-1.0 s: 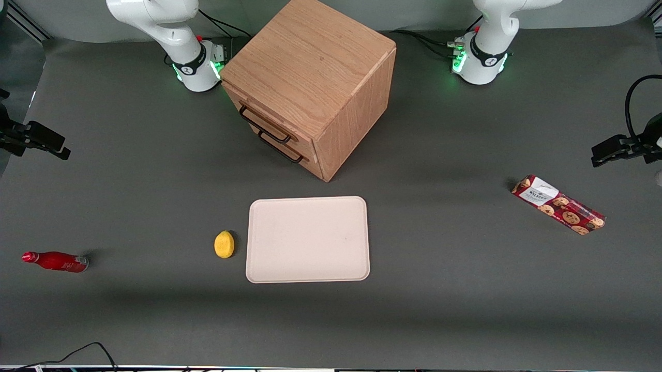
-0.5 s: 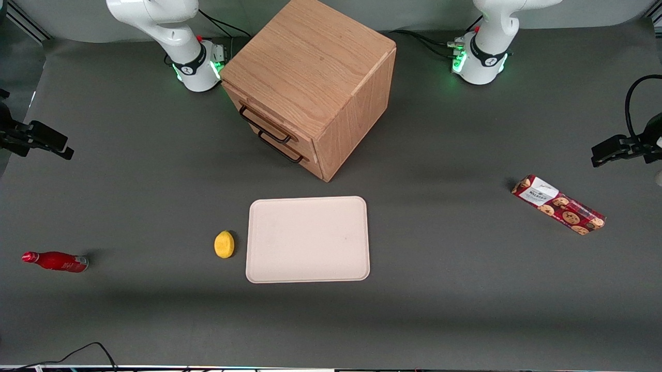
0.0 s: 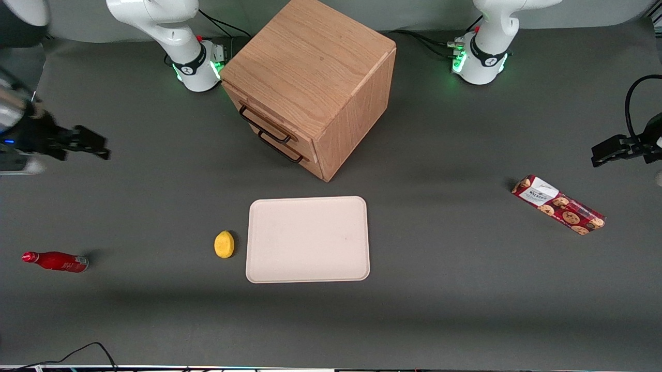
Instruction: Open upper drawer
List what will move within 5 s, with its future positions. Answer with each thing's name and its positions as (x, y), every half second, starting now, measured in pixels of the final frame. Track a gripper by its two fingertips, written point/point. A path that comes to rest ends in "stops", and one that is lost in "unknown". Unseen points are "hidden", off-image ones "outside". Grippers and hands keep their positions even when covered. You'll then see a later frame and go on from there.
wooden upper drawer with black handle: (297, 87) (297, 87) (297, 87) (297, 87) (297, 87) (297, 87) (296, 88) (292, 93) (283, 105) (272, 118) (261, 132)
gripper: (70, 157)/(110, 156) (143, 165)/(179, 146) (203, 159)/(229, 134) (235, 157)/(257, 131) (247, 152)/(267, 127) (250, 153)/(269, 128) (252, 156)/(271, 132) (249, 162)/(268, 138) (236, 173)/(257, 150) (219, 186)/(242, 164) (198, 198)/(223, 177)

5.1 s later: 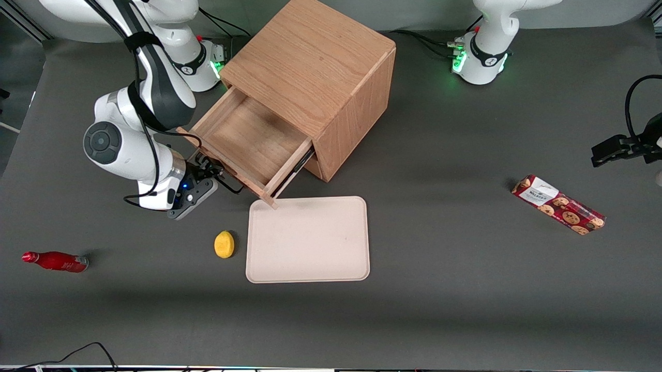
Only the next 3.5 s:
wooden upper drawer with black handle: (260, 134) (252, 144) (245, 152) stops
gripper: (196, 199)/(221, 178) (186, 208)/(211, 188) (173, 217)/(199, 198) (173, 218)/(199, 198) (170, 217)/(196, 197) (147, 217)/(177, 196) (93, 186)/(132, 177) (52, 145)/(91, 145)

